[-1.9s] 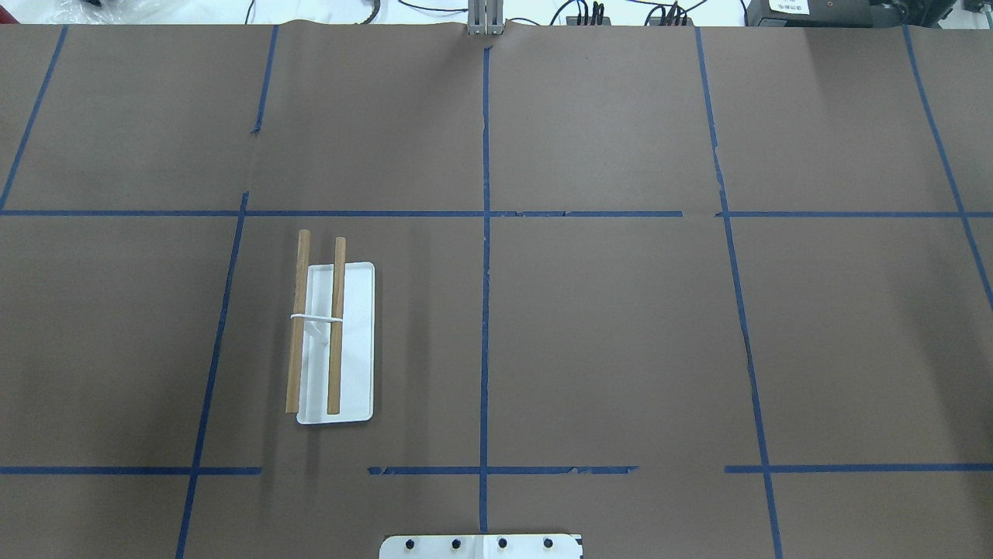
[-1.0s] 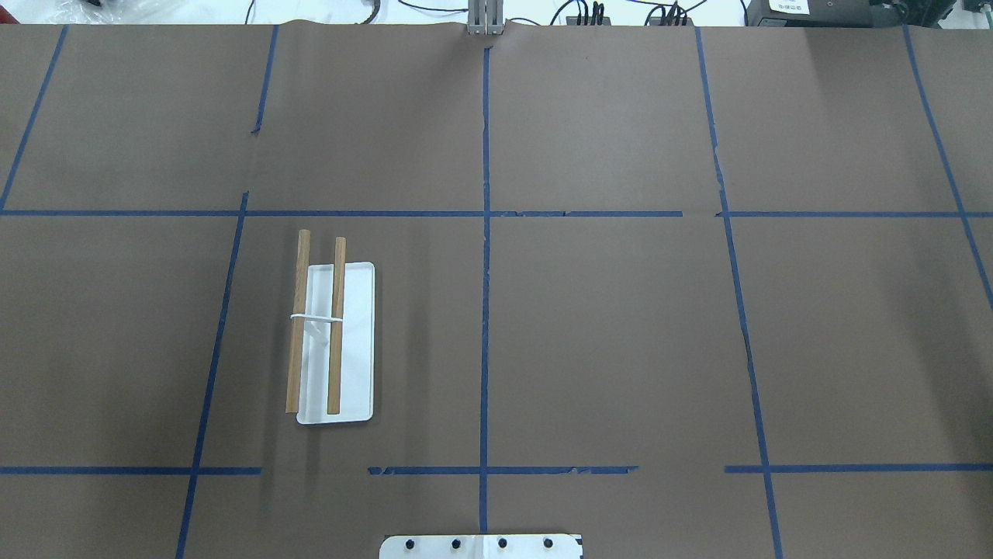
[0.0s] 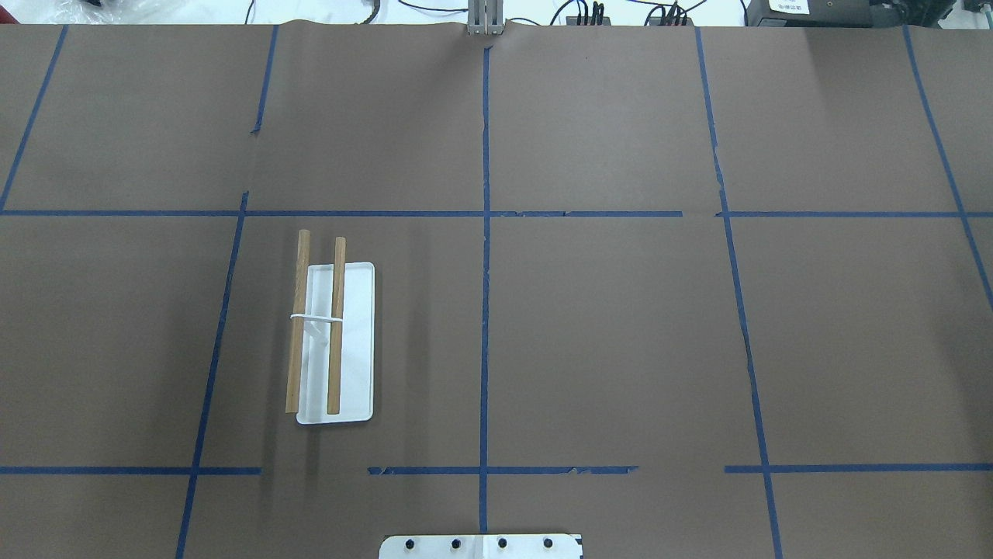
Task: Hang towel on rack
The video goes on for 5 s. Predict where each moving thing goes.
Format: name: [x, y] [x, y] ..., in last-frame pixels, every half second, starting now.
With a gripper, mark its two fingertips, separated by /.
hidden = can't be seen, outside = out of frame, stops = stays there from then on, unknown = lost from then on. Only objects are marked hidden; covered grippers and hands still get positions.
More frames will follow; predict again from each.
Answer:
purple towel: hidden hidden hidden hidden hidden hidden hidden [970, 300] [918, 187] [747, 187] [608, 236]
robot's left gripper: outside outside outside outside outside outside outside outside outside [13, 80]/[65, 93] [202, 106]/[258, 86]
robot's right gripper: outside outside outside outside outside outside outside outside outside [782, 110]/[783, 110] [615, 163]/[616, 162]

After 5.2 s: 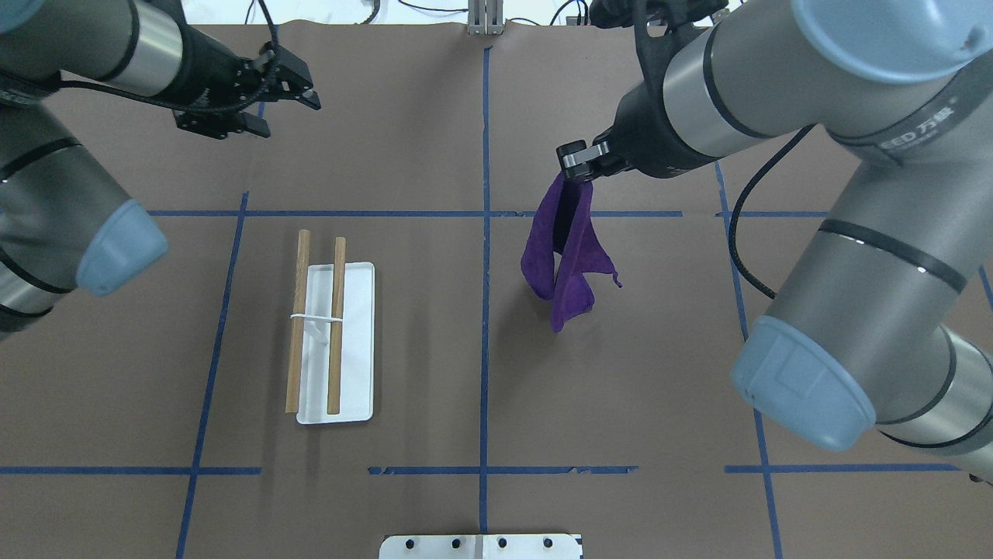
purple towel: [566, 253] [534, 262] [502, 270] [506, 262] [506, 261] [502, 259] [503, 256] [458, 272] [396, 284] [355, 282] [323, 280]
robot's left gripper: [269, 131]/[318, 105] [384, 178]/[427, 142] [437, 224]/[475, 190] [451, 238]/[488, 204] [466, 238]/[494, 212] [477, 227]/[479, 226] [475, 227]/[476, 226] [422, 230]/[423, 229] [328, 238]/[329, 238] [250, 269]/[251, 269] [228, 278]/[229, 278]
robot's right gripper: [579, 174]/[580, 174] [515, 195]/[516, 194] [500, 192]/[501, 192] [500, 182]/[502, 181] [496, 178]/[497, 177] [499, 179]/[500, 179] [517, 198]/[534, 192] [571, 221]/[636, 195] [691, 208]/[755, 172] [787, 198]/[847, 160] [861, 218]/[924, 183]

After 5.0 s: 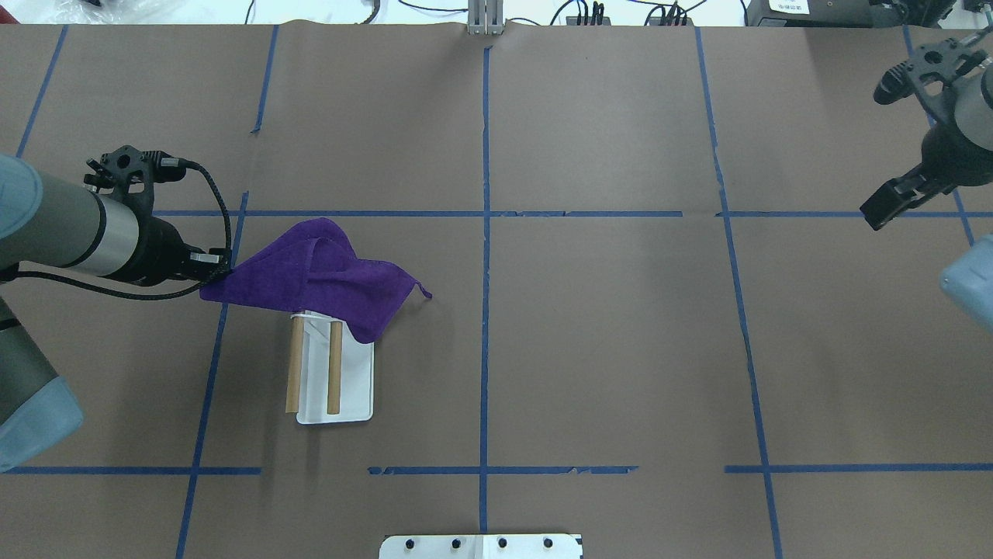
purple towel: [320, 279] [336, 281] stops
robot's left gripper: [228, 278]/[229, 278] [212, 274]/[234, 275] [87, 220]/[144, 239] outside outside outside outside outside stops
robot's right gripper: [868, 220]/[932, 186] [931, 226]/outside [979, 222]/outside outside outside outside outside stops

